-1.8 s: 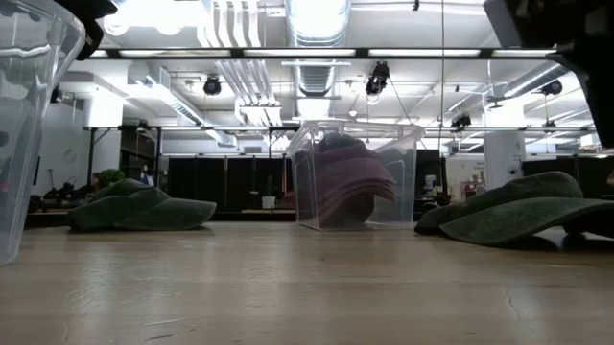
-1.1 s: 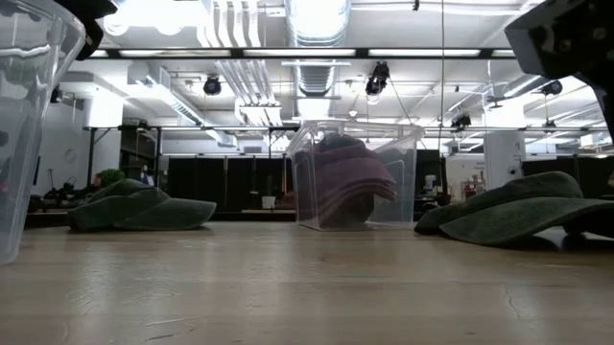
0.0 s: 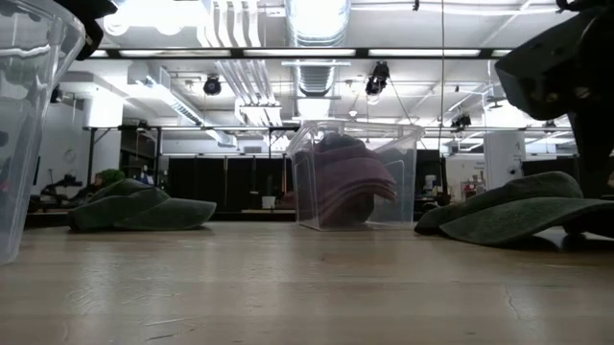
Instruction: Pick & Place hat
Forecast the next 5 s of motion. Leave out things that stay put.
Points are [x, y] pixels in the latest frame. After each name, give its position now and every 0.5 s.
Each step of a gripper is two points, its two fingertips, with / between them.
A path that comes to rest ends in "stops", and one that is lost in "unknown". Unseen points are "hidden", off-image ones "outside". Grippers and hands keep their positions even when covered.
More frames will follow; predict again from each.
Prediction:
dark green cap: [530, 209] [530, 209] [530, 209] [529, 209] [528, 209] [528, 210] [518, 172] [403, 86] [276, 14] hidden hidden
right gripper: [588, 196]/[608, 184] [579, 192]/[600, 199] [575, 196]/[596, 204] [576, 212]/[591, 215] [584, 213]/[593, 215] [595, 203]/[603, 205] [594, 107]/[603, 107] outside outside outside outside

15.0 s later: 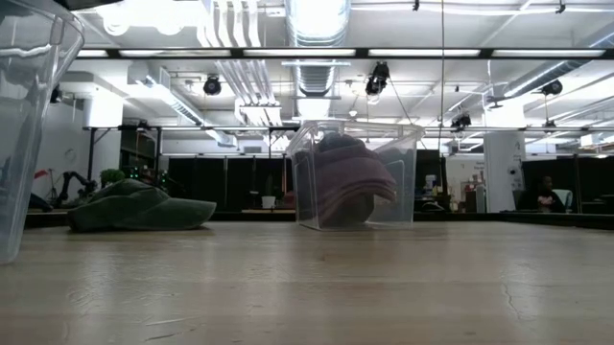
dark green cap: [53, 3] [57, 18] [58, 31] [55, 33] [53, 33] [39, 29] [32, 29] [34, 32] [35, 35] [28, 38] [24, 43]
left gripper: outside outside [34, 19]/[41, 23] [32, 20]/[40, 24] [31, 21]/[39, 25] [21, 21]/[28, 25] [16, 23]/[24, 27] [17, 28]/[25, 32] [18, 34]/[26, 38] [14, 38]/[23, 42] [12, 43]/[30, 44]

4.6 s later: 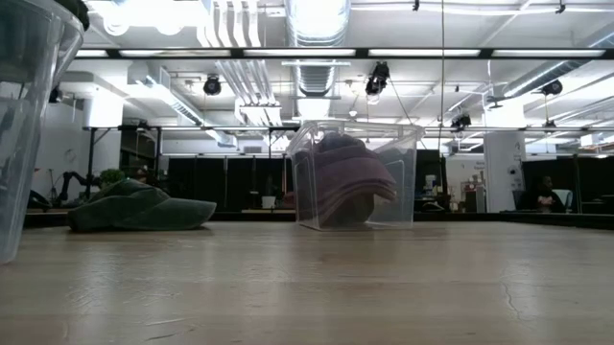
dark green cap: [27, 38] [23, 44] [19, 49] [11, 91] [8, 131] [4, 171] stops
left gripper: [13, 38]/[23, 42] [12, 44]/[31, 44] [10, 49]/[39, 47] [8, 58]/[48, 53] [9, 76]/[34, 74] [10, 94]/[19, 96] outside outside [12, 95]/[45, 87] [12, 99]/[42, 99] [2, 92]/[11, 96]

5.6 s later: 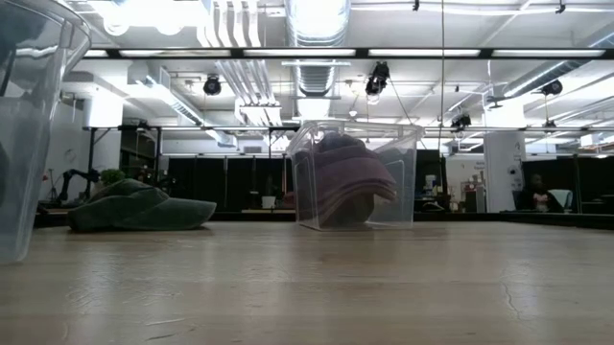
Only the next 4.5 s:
dark green cap: [4, 174] [10, 178] [15, 182] [36, 178] [50, 176] [56, 174] stops
clear plastic bin: [28, 121] [31, 124] [35, 127] [50, 134] [64, 138] [69, 139] stops
right gripper: outside outside outside outside outside outside outside outside [188, 28]/[204, 45] [194, 85]/[212, 100]

